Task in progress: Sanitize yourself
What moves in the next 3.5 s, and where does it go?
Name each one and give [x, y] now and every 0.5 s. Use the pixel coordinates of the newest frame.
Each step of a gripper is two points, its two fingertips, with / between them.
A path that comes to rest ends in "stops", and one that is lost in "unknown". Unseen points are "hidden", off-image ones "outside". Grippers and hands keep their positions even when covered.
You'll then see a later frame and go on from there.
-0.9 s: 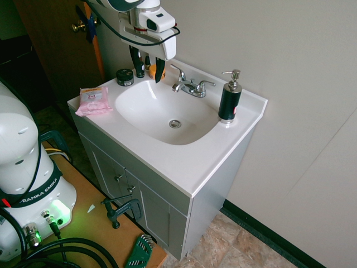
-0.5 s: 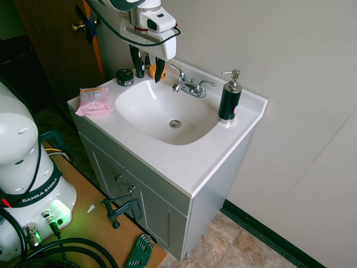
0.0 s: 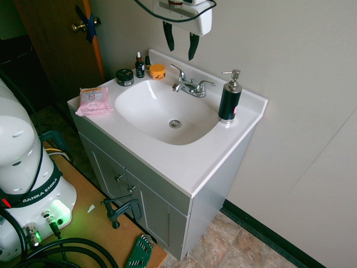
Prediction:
gripper: [191, 58]/[174, 49] [227, 49]/[209, 40] [237, 58]/[227, 52] [238, 63]/[235, 61] [237, 69]/[237, 69] [236, 74]/[236, 74] [238, 66]/[238, 66] [208, 47]/[208, 47]

